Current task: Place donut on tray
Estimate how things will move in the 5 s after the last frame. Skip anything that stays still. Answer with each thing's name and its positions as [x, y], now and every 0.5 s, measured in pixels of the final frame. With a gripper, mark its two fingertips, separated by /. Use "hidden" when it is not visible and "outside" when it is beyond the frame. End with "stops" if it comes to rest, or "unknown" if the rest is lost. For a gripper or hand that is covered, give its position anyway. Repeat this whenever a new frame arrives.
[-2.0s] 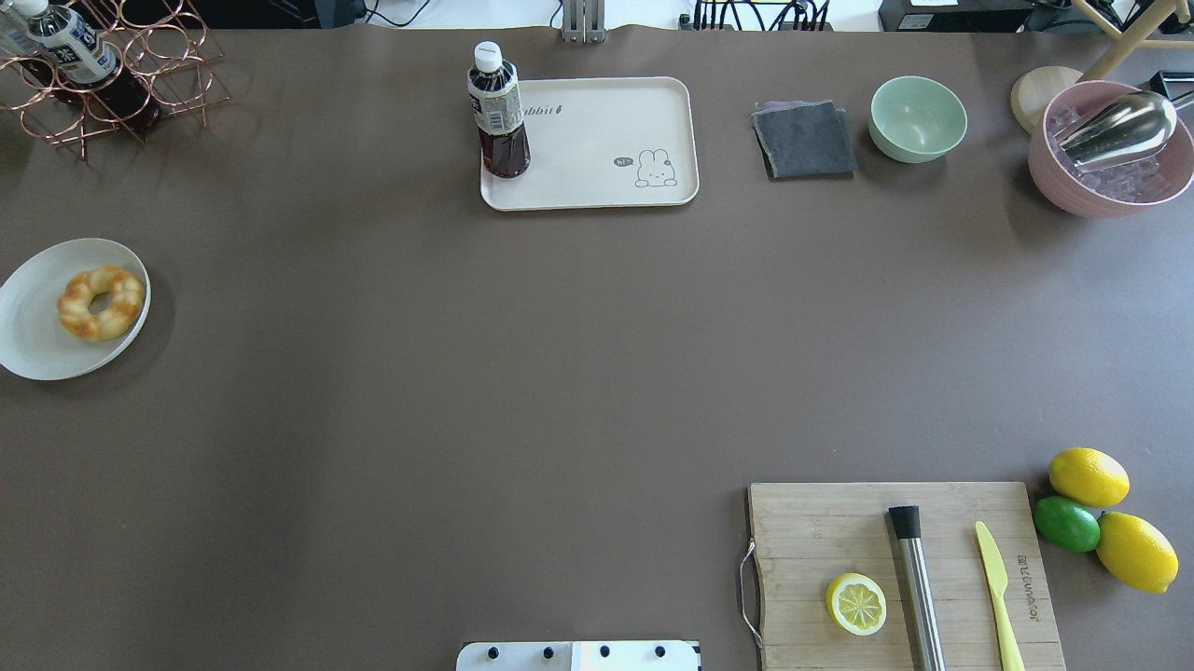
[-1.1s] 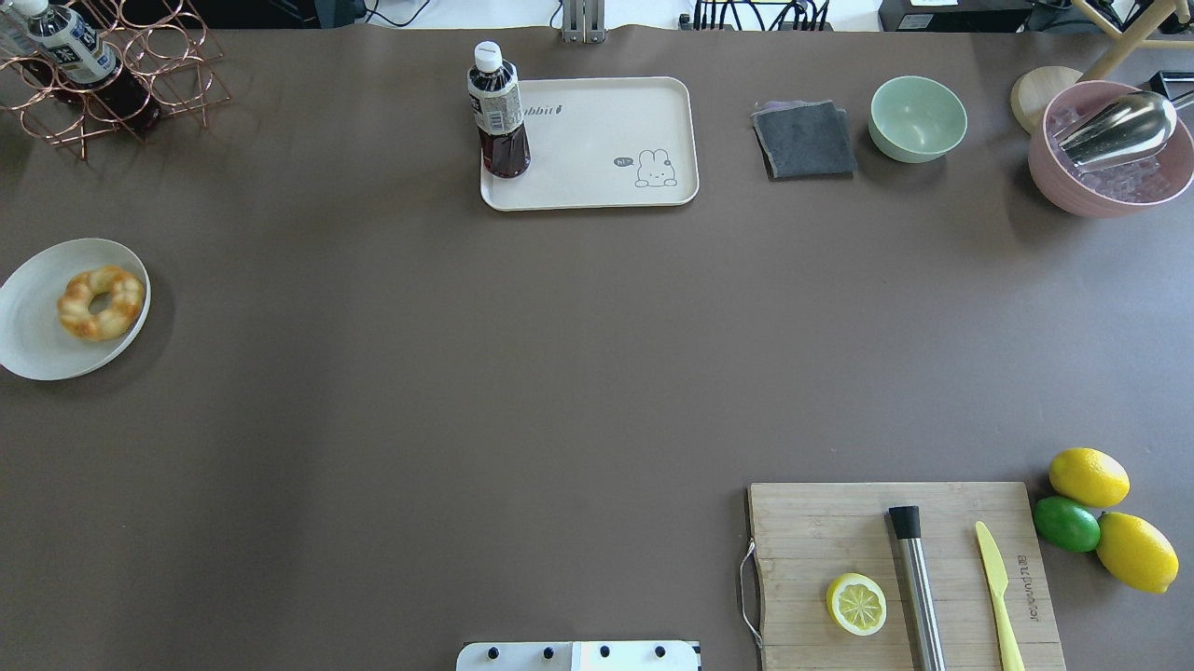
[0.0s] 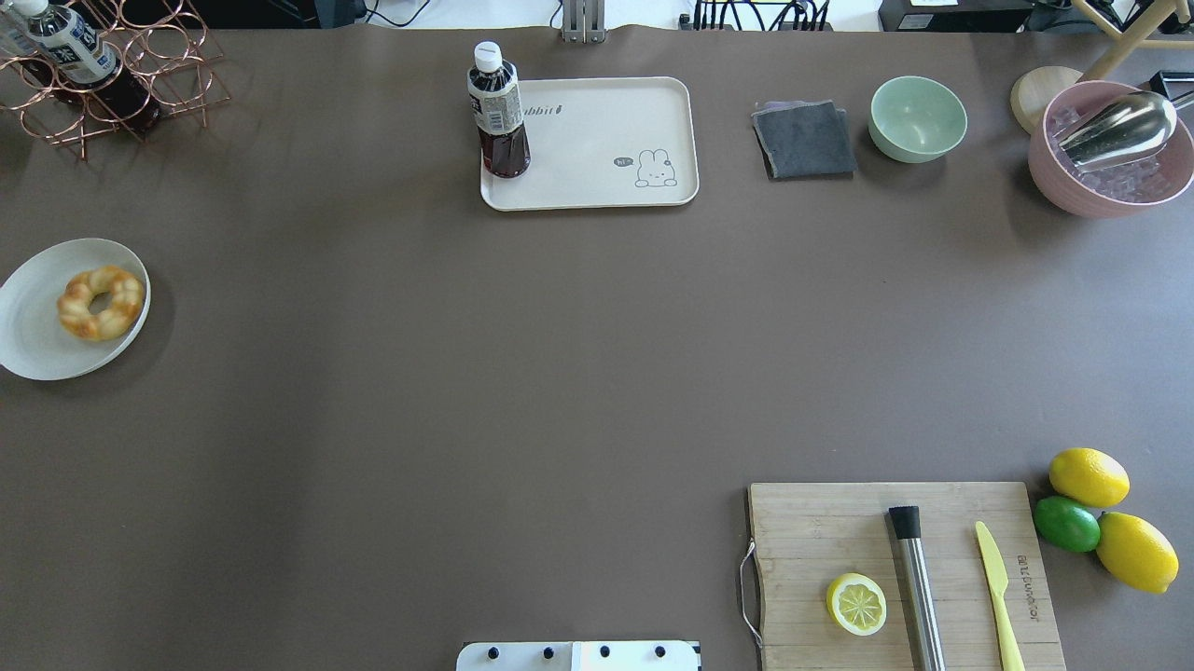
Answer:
white round plate: [69, 309] [69, 309] [69, 309] [69, 309] [69, 309] [69, 309] [71, 311] [90, 316] [180, 283] [242, 255] [470, 265]
golden twisted donut: [101, 304] [101, 304] [101, 304] [101, 304] [101, 304] [101, 304] [102, 305] [117, 315] [213, 283] [279, 250] [499, 251]
robot's left gripper: outside outside outside outside outside outside/[22, 318] outside/[31, 321] [55, 309]/[64, 310] [108, 258]/[111, 258] [234, 259]/[237, 257] [432, 282]/[435, 280]
robot's right gripper: outside outside outside outside outside outside outside outside outside [1172, 234]/outside [959, 223]/[1028, 246]

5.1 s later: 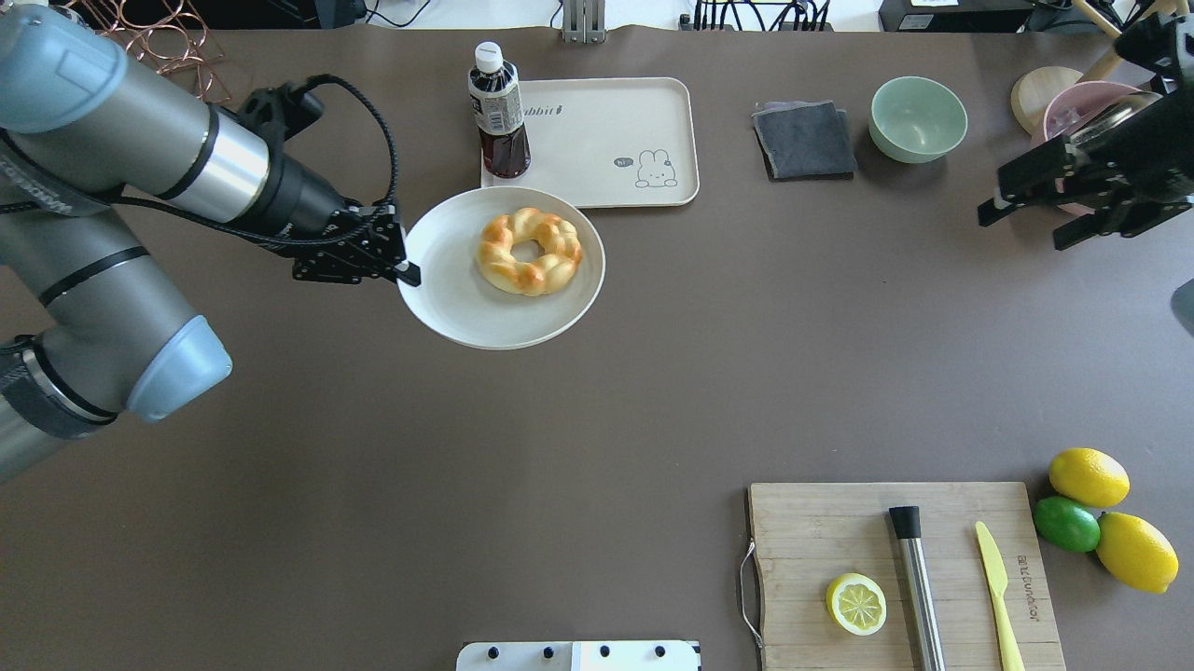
white round plate: [502, 267] [605, 275] [669, 301] [694, 310] [693, 309] [689, 296] [673, 238] [661, 201] [641, 153] [626, 123] [622, 124]
golden twisted donut: [530, 252] [624, 253] [684, 276] [703, 284] [696, 281] [688, 269] [679, 214] [673, 180] [659, 141] [646, 119] [642, 117]
robot's left gripper: [453, 283]/[456, 282] [567, 321]/[571, 319] [605, 332]/[609, 330] [610, 326]/[614, 324] [607, 317]/[613, 314] [538, 292]/[607, 257] [455, 260]/[527, 221] [363, 248]/[432, 214] [266, 246]/[335, 218] [243, 250]/[313, 222] [236, 255]/[305, 227]
robot's right gripper: [931, 227]/[1000, 250] [810, 249]/[877, 280] [769, 280]/[824, 310] [770, 301]/[803, 319] [776, 313]/[781, 316] [773, 318]/[778, 321] [745, 260]/[749, 263] [691, 186]/[694, 189] [656, 168]/[658, 172] [645, 172]/[647, 177] [637, 133]/[653, 174]

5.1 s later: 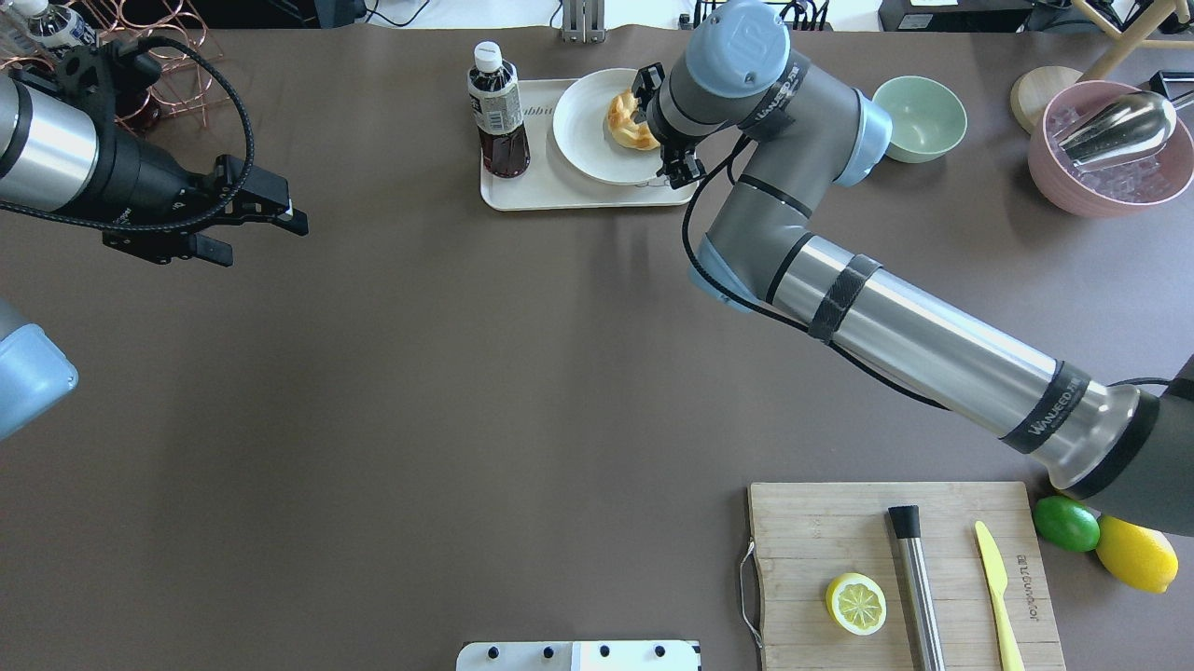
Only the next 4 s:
robot's left gripper: [234, 255]/[303, 228] [134, 242]/[208, 225] outside/[20, 229] outside outside outside outside outside outside
robot's right gripper: [639, 127]/[659, 172] [810, 110]/[861, 159] [1074, 183]/[1132, 209] outside outside outside outside outside outside

